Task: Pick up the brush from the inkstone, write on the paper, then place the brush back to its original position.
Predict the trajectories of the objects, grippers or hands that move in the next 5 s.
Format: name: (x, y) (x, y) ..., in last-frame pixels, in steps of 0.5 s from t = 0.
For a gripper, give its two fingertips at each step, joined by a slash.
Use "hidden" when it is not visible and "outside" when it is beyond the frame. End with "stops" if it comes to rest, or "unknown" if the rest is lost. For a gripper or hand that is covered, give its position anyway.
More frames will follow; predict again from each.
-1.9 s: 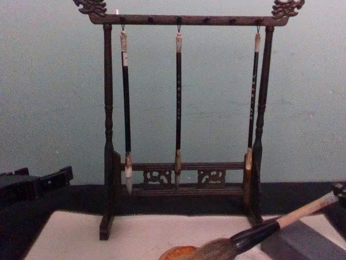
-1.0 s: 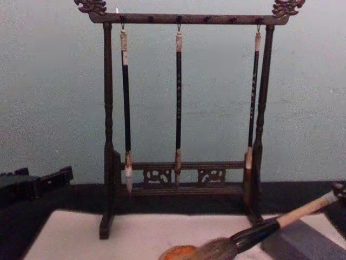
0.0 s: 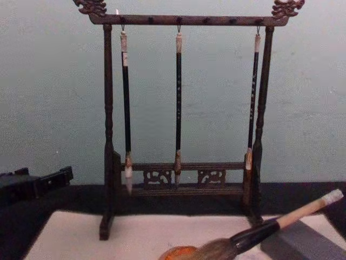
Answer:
robot's right gripper: outside outside (344, 200)/outside (332, 188)/outside (321, 187)/(333, 218) (318, 185)/(329, 217) (314, 183)/(324, 216) (312, 185)/(320, 219) (312, 187)/(319, 215) (314, 196)/(318, 208) (316, 199)/(318, 205)

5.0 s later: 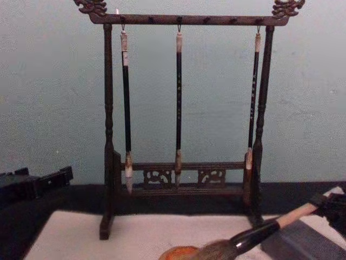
large calligraphy brush with wooden handle: (259, 232) (259, 232) (257, 225) (251, 214) (243, 207) (236, 190) (221, 191) (206, 210) (197, 230) (207, 237) (230, 234)
robot's right gripper: (316, 199)/(318, 205) (317, 199)/(318, 205) (314, 183)/(316, 189) (304, 166)/(307, 171) (288, 152)/(292, 157) (277, 123)/(281, 127) (258, 112)/(262, 116) (215, 149)/(222, 149) (207, 178)/(214, 175) (242, 183)/(248, 182) (268, 175)/(273, 174)

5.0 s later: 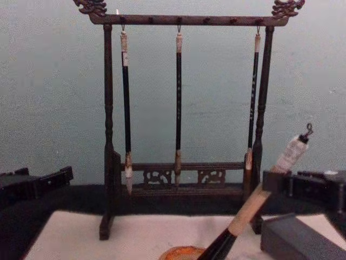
large calligraphy brush with wooden handle: (230, 234) (189, 209) (163, 234) (181, 253) (208, 257) (238, 248) (211, 217) (193, 238) (209, 254) (252, 243) (261, 201)
robot's right gripper: (268, 175)/(273, 174) (240, 132)/(245, 132) (197, 160)/(203, 160) (210, 202)/(217, 200) (250, 202)/(256, 200) (285, 190)/(290, 189) (256, 146)/(261, 146) (219, 165)/(225, 165) (244, 192)/(249, 191) (297, 193)/(301, 193) (312, 131)/(315, 133)

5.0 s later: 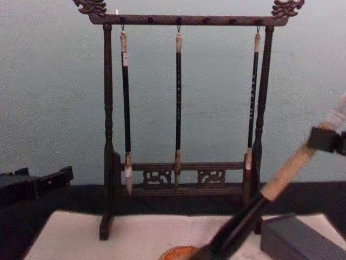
large calligraphy brush with wooden handle: (261, 201) (207, 226) (222, 248) (257, 248) (257, 214) (251, 200) (246, 192) (243, 189) (248, 205) (253, 219) (257, 228)
robot's right gripper: (312, 131)/(315, 133) (249, 157)/(254, 158) (256, 189)/(261, 189) (299, 193)/(303, 194) (311, 154)/(314, 156) (281, 111)/(284, 116) (283, 116)/(286, 121) (298, 133)/(300, 138) (303, 155)/(305, 161) (305, 176)/(307, 182) (309, 189)/(311, 195)

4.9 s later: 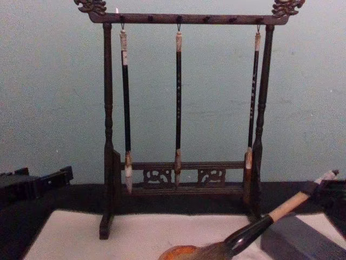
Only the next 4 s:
robot's right gripper: (308, 187)/(310, 193) (309, 190)/(312, 198) (307, 186)/(318, 208) (315, 189)/(336, 218) (327, 205)/outside (342, 199)/outside (312, 187)/outside (264, 182)/(302, 150) (249, 183)/(287, 148)

